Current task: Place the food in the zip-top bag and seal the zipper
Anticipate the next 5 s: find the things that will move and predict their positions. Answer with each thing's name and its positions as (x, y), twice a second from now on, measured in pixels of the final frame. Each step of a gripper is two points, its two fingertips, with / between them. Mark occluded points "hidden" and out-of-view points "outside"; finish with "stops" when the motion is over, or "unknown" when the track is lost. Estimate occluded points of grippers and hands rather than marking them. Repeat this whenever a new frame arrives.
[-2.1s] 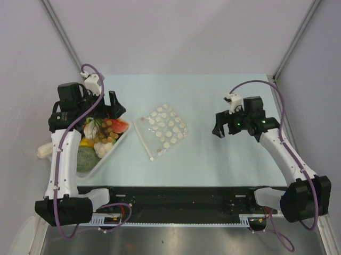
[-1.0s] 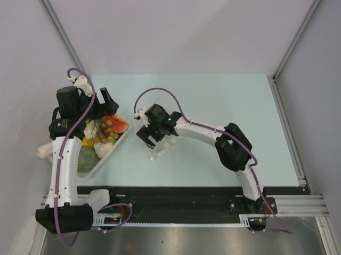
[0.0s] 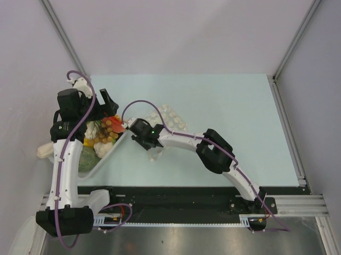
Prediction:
clear polka-dot zip-top bag: (161, 131) (165, 127) (169, 122) (174, 118) (173, 118) (173, 115) (177, 121) (174, 120) (175, 122) (175, 122) (172, 120)
robot's left gripper: (99, 109)/(117, 105) (103, 105)/(120, 102) (142, 107)/(155, 108) (158, 113)/(166, 113) (153, 115)/(160, 114) (154, 113)/(163, 111) (161, 117)/(161, 116) (162, 118)/(162, 118) (164, 117)/(164, 117) (165, 118)/(165, 118) (148, 120)/(148, 120)
robot's right gripper: (146, 145)/(148, 143) (158, 125)/(158, 125) (169, 112)/(169, 112) (170, 114)/(170, 114) (175, 112)/(175, 112) (173, 112)/(173, 112) (171, 115)/(171, 115) (176, 113)/(184, 109) (169, 118)/(173, 115) (168, 120)/(172, 116) (197, 111)/(197, 111)

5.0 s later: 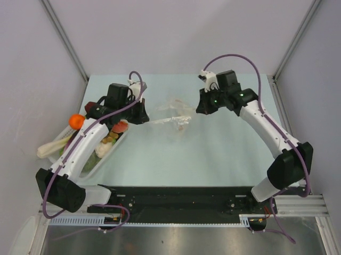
clear polka-dot zip-top bag: (172, 118) (172, 136) (169, 133) (175, 130) (176, 130) (176, 130) (176, 130) (175, 130) (173, 128) (172, 132) (173, 132)
watermelon slice: (116, 124) (116, 124) (116, 124) (116, 124) (116, 124) (116, 124) (114, 123) (113, 115) (125, 93) (162, 104) (170, 124)
robot's left gripper: (149, 119)/(149, 119) (144, 134)/(148, 137) (113, 117)/(128, 122) (101, 109)/(116, 116) (122, 116)/(122, 131) (125, 122)/(121, 134) (122, 128)/(122, 128) (121, 116)/(121, 116) (125, 82)/(125, 82) (165, 87)/(165, 87) (168, 106)/(168, 106)
robot's right gripper: (196, 111)/(196, 111) (193, 126)/(193, 126) (185, 131)/(185, 131) (189, 126)/(189, 126) (188, 126)/(188, 126) (188, 127)/(188, 127) (188, 127)/(188, 127) (188, 126)/(188, 126) (182, 122)/(182, 122) (175, 121)/(175, 121) (176, 120)/(176, 120)

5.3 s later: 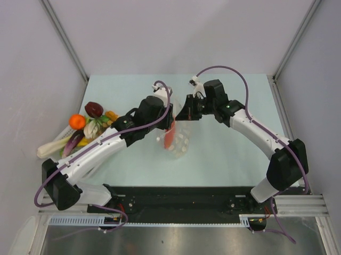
watermelon slice: (169, 135) (180, 139) (180, 141) (180, 142) (178, 142) (177, 142) (177, 142) (178, 142) (178, 142) (179, 142) (181, 144)
dark red apple: (94, 109) (94, 109) (94, 109) (94, 110) (96, 112) (96, 112) (94, 110) (107, 104) (141, 101) (172, 131) (175, 135)
robot's left gripper: (166, 117)/(172, 119) (143, 108)/(157, 112) (104, 101)/(123, 102) (82, 101)/(99, 100) (90, 108)/(104, 107) (90, 109)/(104, 107) (91, 110)/(102, 108) (78, 92)/(91, 91) (139, 93)/(151, 102) (164, 117)/(176, 131) (113, 98)/(130, 104)
robot's right gripper: (176, 119)/(176, 119) (178, 123)/(178, 123) (179, 126)/(179, 126) (179, 126)/(179, 126) (179, 128)/(179, 128) (179, 128)/(179, 128) (179, 128)/(179, 128) (179, 128)/(179, 128) (179, 128)/(179, 128) (181, 126)/(181, 126) (182, 126)/(182, 126)

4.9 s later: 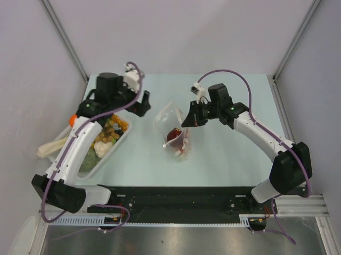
clear polka-dot zip-top bag: (173, 132) (173, 132) (173, 132) (172, 132) (172, 132) (172, 132) (173, 132) (176, 134) (179, 137) (175, 138) (170, 140)
watermelon slice: (181, 144) (181, 144) (181, 144) (181, 145) (181, 145) (181, 145) (182, 145) (183, 145) (188, 147) (186, 149) (183, 151)
dark red apple: (175, 136) (175, 135) (175, 136) (174, 136) (174, 136) (174, 136) (175, 135) (176, 136) (180, 140) (178, 144) (174, 150)
yellow-orange ginger root: (116, 120) (116, 120) (116, 120) (116, 120) (116, 121) (126, 116) (153, 111) (163, 118) (166, 123) (170, 130) (176, 140)
robot's left gripper: (135, 97)/(150, 107) (105, 109)/(118, 113) (109, 108)/(120, 115) (111, 104)/(112, 115) (115, 120)/(114, 125) (111, 109)/(111, 112) (148, 110)/(151, 112) (161, 122)/(164, 121) (165, 126)/(168, 125) (158, 128)/(172, 128) (136, 124)/(151, 130)
robot's right gripper: (182, 126)/(182, 126) (182, 126)/(182, 126) (182, 126)/(182, 126) (181, 127)/(181, 127) (181, 128)/(181, 128) (181, 127)/(181, 127) (182, 126)/(182, 126) (181, 126)/(181, 126) (179, 128)/(179, 128) (175, 127)/(175, 127) (175, 127)/(175, 127)

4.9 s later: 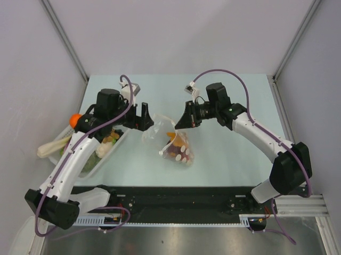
clear polka-dot zip-top bag: (170, 139) (170, 142) (170, 138) (167, 136) (169, 136) (171, 133) (168, 140) (173, 131) (178, 127) (178, 124) (177, 124)
watermelon slice: (183, 151) (183, 151) (178, 150) (171, 147) (169, 149) (176, 146) (176, 154) (181, 148) (188, 143) stops
dark red apple: (174, 150) (173, 150) (172, 146) (168, 143) (168, 143) (170, 143) (170, 151) (175, 144) (180, 141) (180, 138) (180, 138)
yellow-orange ginger root: (176, 140) (175, 141) (174, 136) (171, 133) (171, 136) (176, 135) (172, 141) (180, 134) (187, 130) (188, 127) (187, 127)
robot's left gripper: (137, 118)/(153, 123) (149, 141)/(149, 141) (161, 136)/(161, 136) (162, 132)/(162, 132) (163, 132)/(163, 132) (152, 128)/(154, 129) (130, 115)/(145, 121) (105, 110)/(119, 108) (81, 114)/(98, 108) (76, 117)/(94, 112) (70, 114)/(89, 110)
robot's right gripper: (175, 127)/(175, 127) (176, 127)/(176, 127) (182, 126)/(188, 123) (182, 119)/(189, 111) (174, 132)/(180, 125) (184, 128)/(184, 128) (176, 136)/(176, 136) (184, 126)/(184, 126) (184, 119)/(184, 119) (182, 114)/(182, 114) (180, 114)/(180, 114)

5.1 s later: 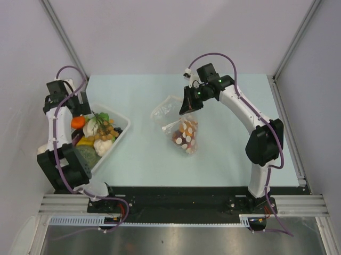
clear polka-dot zip-top bag: (177, 124) (175, 122) (176, 122) (179, 123) (183, 124) stops
round orange: (77, 122) (77, 122) (101, 99) (150, 103) (177, 120) stops
robot's left gripper: (68, 116)/(87, 112) (70, 123)/(88, 120) (76, 104)/(90, 103) (159, 101)/(168, 108) (164, 103)/(175, 110) (101, 120)/(112, 123) (85, 128)/(98, 128) (94, 125)/(106, 122) (97, 125)/(108, 122) (104, 123)/(105, 123) (105, 110)/(105, 110)
robot's right gripper: (180, 114)/(180, 114) (180, 112)/(180, 112) (180, 112)/(180, 112) (184, 115)/(184, 115) (192, 116)/(192, 116) (193, 116)/(193, 116) (192, 116)/(192, 116) (193, 116)/(193, 116) stops

